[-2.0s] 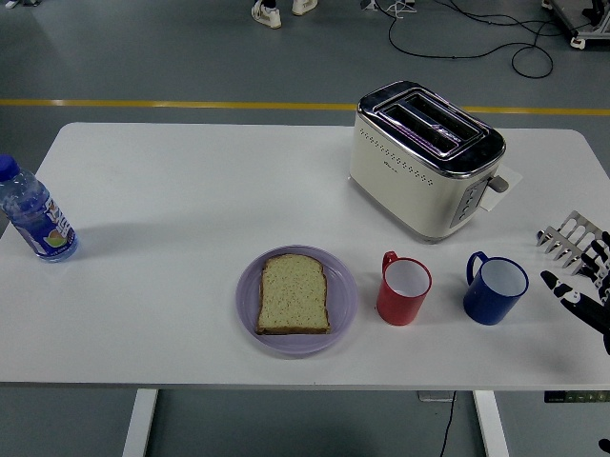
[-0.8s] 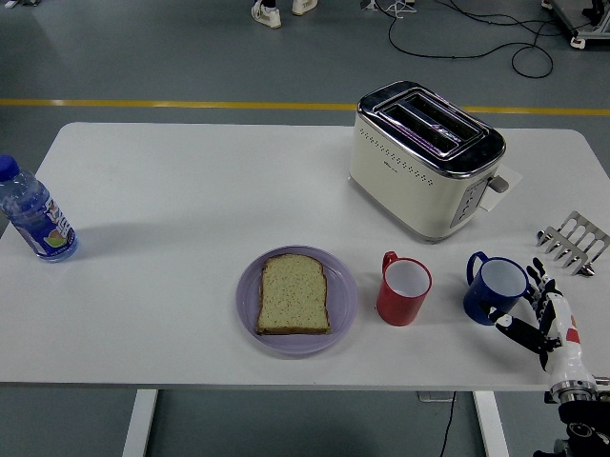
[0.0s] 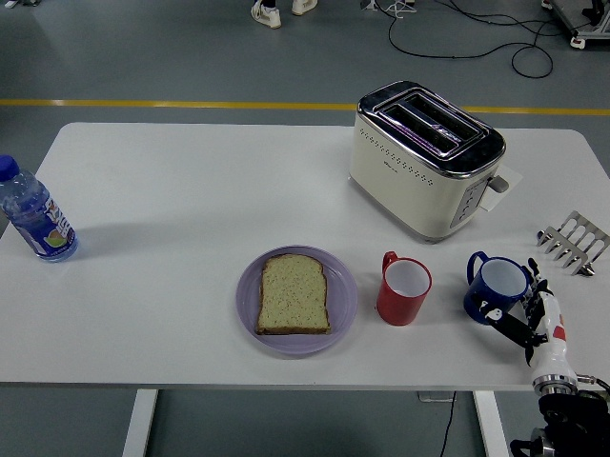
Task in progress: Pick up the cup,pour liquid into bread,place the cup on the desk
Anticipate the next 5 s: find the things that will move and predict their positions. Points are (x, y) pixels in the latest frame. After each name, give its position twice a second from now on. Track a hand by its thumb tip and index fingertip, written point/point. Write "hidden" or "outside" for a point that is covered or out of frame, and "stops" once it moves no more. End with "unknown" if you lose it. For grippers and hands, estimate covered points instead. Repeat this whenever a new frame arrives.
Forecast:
blue mug: (495, 289) (496, 288) (496, 288) (497, 287) (504, 282) (518, 275) (540, 246) (506, 188) (425, 171) (381, 167) (371, 179)
five-fingered robot hand: (474, 297)/(531, 260) (470, 290)/(529, 254) (465, 285)/(525, 251) (463, 284)/(520, 251) (472, 278)/(525, 251) (489, 269)/(538, 249) (510, 243)/(560, 222) (473, 193)/(526, 162) (397, 186)/(439, 141) (359, 191)/(382, 135) (359, 205)/(361, 147)

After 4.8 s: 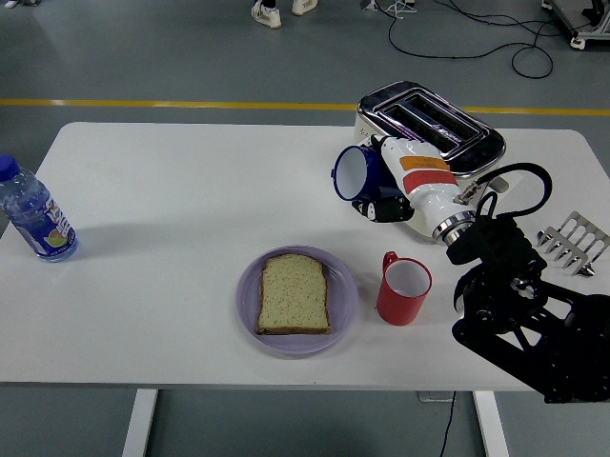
blue mug: (369, 176) (374, 183) (359, 207) (356, 219) (399, 189) (473, 170) (539, 167) (537, 218) (521, 261) (505, 276) (502, 281)
five-fingered robot hand: (355, 203)/(362, 143) (366, 207)/(360, 154) (364, 231)/(336, 186) (362, 243)/(333, 200) (389, 217)/(388, 161) (448, 188)/(481, 141) (503, 175)/(563, 138) (502, 221)/(559, 192) (490, 263)/(541, 238) (475, 278)/(525, 251) (473, 283)/(522, 256)

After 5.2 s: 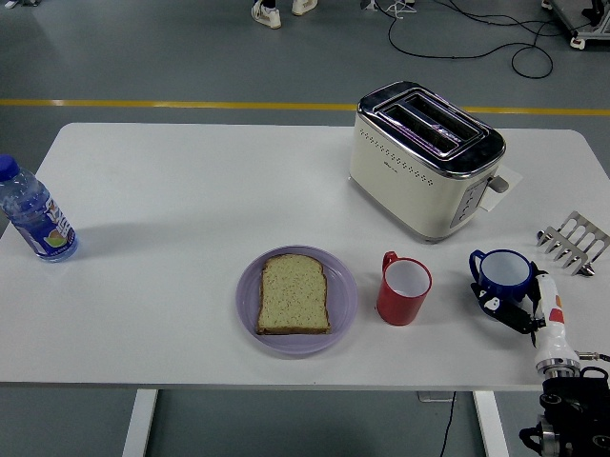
five-fingered robot hand: (474, 286)/(521, 258) (476, 296)/(528, 248) (477, 296)/(530, 245) (475, 298)/(525, 244) (488, 277)/(543, 218) (502, 241)/(571, 177) outside (576, 207)/(606, 189) (575, 208)/(605, 190) outside outside

